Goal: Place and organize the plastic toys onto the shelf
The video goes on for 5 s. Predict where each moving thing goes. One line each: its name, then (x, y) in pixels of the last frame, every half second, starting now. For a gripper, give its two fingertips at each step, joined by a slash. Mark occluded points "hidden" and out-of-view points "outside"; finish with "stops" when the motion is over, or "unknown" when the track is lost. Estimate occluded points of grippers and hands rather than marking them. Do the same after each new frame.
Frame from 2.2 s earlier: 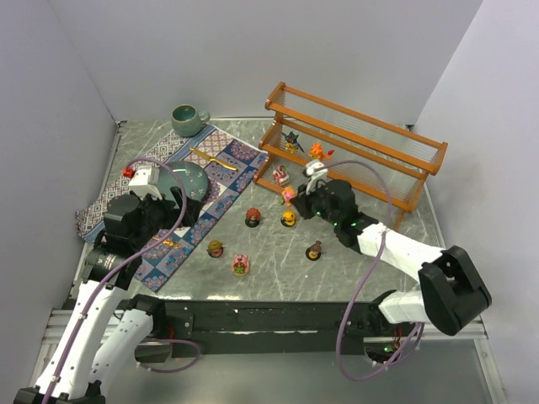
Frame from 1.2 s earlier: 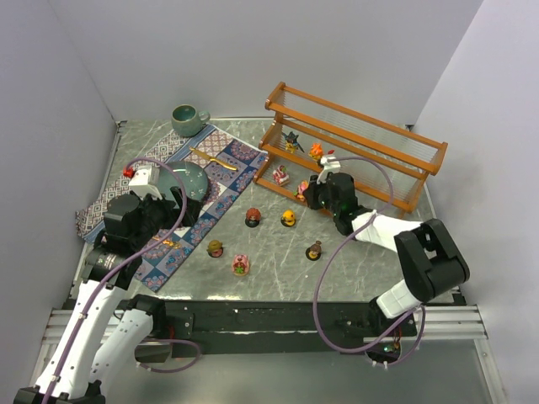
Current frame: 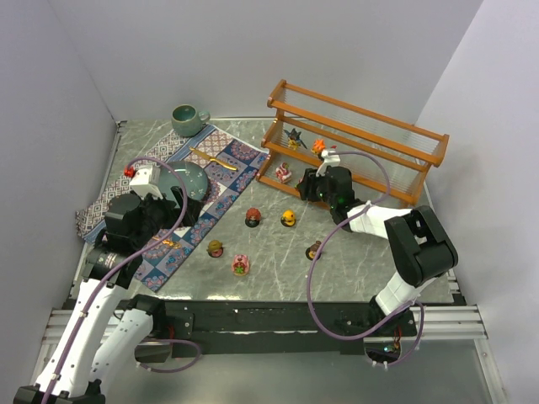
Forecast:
left gripper: (175, 186)/(203, 202) (175, 186)/(203, 202) (175, 186)/(203, 202) (174, 187)/(202, 203) (174, 188)/(202, 204) (175, 188)/(204, 204) (220, 183)/(241, 202) (295, 175)/(304, 198) (310, 174)/(322, 189) (314, 167)/(325, 183) (313, 168)/(325, 182)
right gripper: (297, 188)/(307, 172) (296, 193)/(308, 175) (297, 197)/(312, 178) (307, 195)/(327, 181) (310, 185)/(335, 177) (311, 186)/(339, 179) (322, 198)/(341, 186) (339, 213)/(343, 192) (341, 220)/(345, 198) stops

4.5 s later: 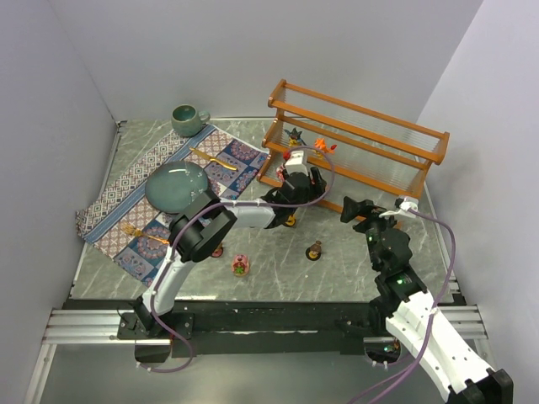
pink bear toy with yellow flower petals: hidden hidden hidden (325, 186) (315, 191) (310, 196) (311, 200) stops
left gripper: (314, 167)/(325, 183) (313, 168)/(325, 182) (313, 169)/(324, 182) (314, 176)/(322, 185) (302, 184)/(309, 192) (296, 191)/(301, 198) (299, 196)/(303, 202) (300, 196)/(303, 201) (302, 195)/(304, 201) stops
right gripper: (341, 221)/(345, 198) (341, 221)/(345, 198) (341, 221)/(345, 198) (341, 221)/(344, 198) (336, 223)/(337, 201) (328, 227)/(323, 205) (325, 225)/(317, 205) (324, 219)/(317, 204) (322, 214)/(318, 204) stops

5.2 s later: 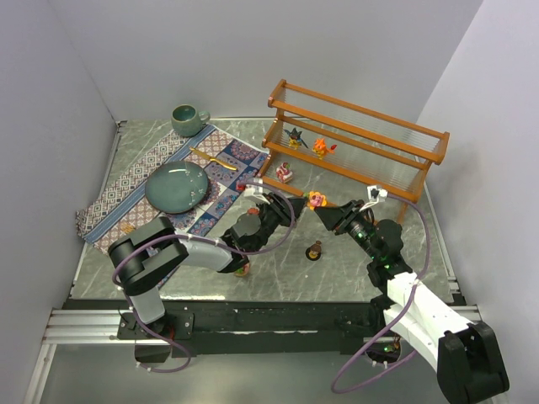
pink bear toy with yellow flower petals: (316, 200) (318, 200) (317, 204) (301, 217) (284, 230) hidden hidden hidden (276, 234) (275, 242) (272, 245)
left gripper: (305, 197)/(307, 202) (307, 198)/(307, 204) (303, 213)/(309, 219) (283, 207)/(297, 230) (262, 201)/(285, 242) (269, 199)/(286, 235) (276, 198)/(288, 227) (274, 198)/(284, 220) (252, 201)/(267, 222) (239, 213)/(253, 233) (247, 218)/(262, 236)
right gripper: (319, 214)/(315, 206) (320, 214)/(316, 205) (320, 217)/(317, 210) (304, 227)/(304, 219) (287, 237)/(289, 229) (285, 236)/(289, 227) (284, 235)/(288, 225) (283, 236)/(287, 226) (280, 241)/(283, 231) (280, 247)/(278, 233) (277, 250)/(274, 234)

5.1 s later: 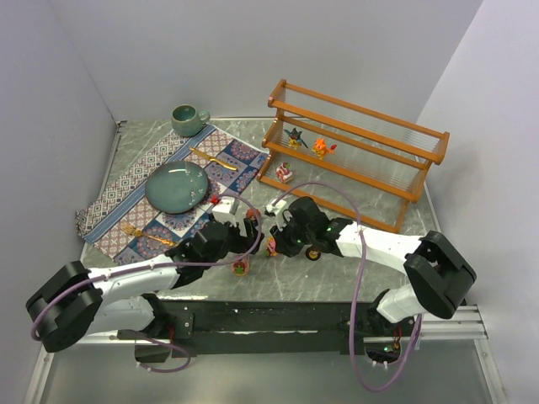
left gripper: (248, 219)/(264, 237) (250, 220)/(265, 238) (260, 225)/(271, 242) (278, 225)/(290, 235) (280, 227)/(296, 235) (280, 228)/(296, 235) (281, 229)/(297, 234) (276, 232)/(292, 237) (276, 232)/(292, 238) (274, 233)/(289, 239) (273, 235)/(286, 238)
right gripper: (276, 251)/(272, 233) (285, 257)/(269, 233) (295, 248)/(282, 231) (320, 231)/(315, 211) stops

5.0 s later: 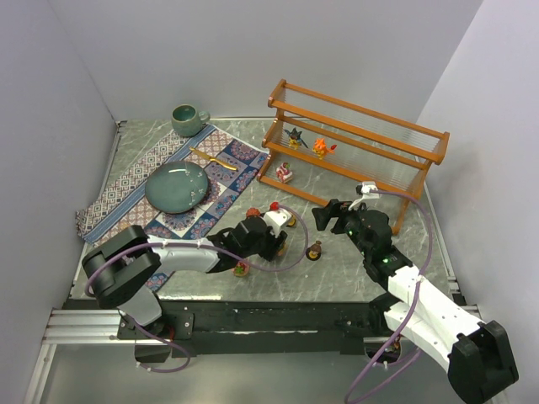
pink bear toy with yellow flower petals: (278, 247) (278, 247) (282, 236) (294, 201) hidden (311, 182) stops
left gripper: (273, 235)/(286, 238) (272, 235)/(285, 237) (275, 224)/(287, 227) (289, 188)/(302, 191) (300, 175)/(311, 179) (306, 171)/(318, 176) (307, 170)/(319, 175) (307, 170)/(320, 175) (306, 169)/(320, 175) (302, 168)/(319, 174) (280, 174)/(300, 179)
right gripper: (319, 230)/(313, 209) (319, 230)/(313, 209) (322, 230)/(316, 208) (330, 229)/(328, 206) (337, 228)/(338, 203) (336, 228)/(338, 203) (335, 228)/(337, 203) (334, 228)/(336, 203) (334, 228)/(335, 203) (333, 229)/(334, 204) (330, 232)/(328, 207)

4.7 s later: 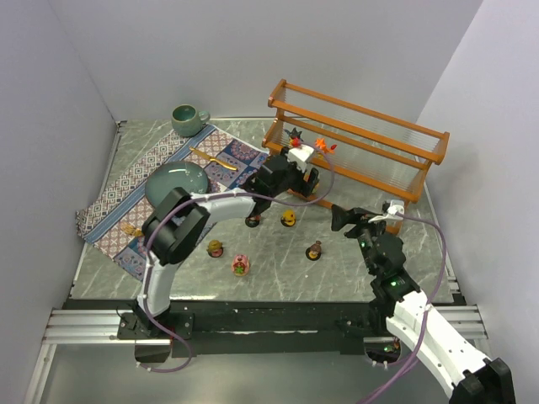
left gripper: (296, 164)/(318, 171) (264, 183)/(282, 186) (241, 208)/(257, 215) (226, 214)/(242, 221) (202, 189)/(220, 195) (183, 175)/(199, 192) (179, 176)/(195, 199) stops
right gripper: (333, 230)/(333, 205) (327, 234)/(324, 209) (324, 236)/(320, 212) (314, 237)/(308, 215) (280, 257)/(275, 229) (242, 285)/(236, 250) (232, 280)/(229, 255) (234, 276)/(235, 256) (239, 274)/(239, 256) (242, 272)/(240, 257) (243, 272)/(238, 257)

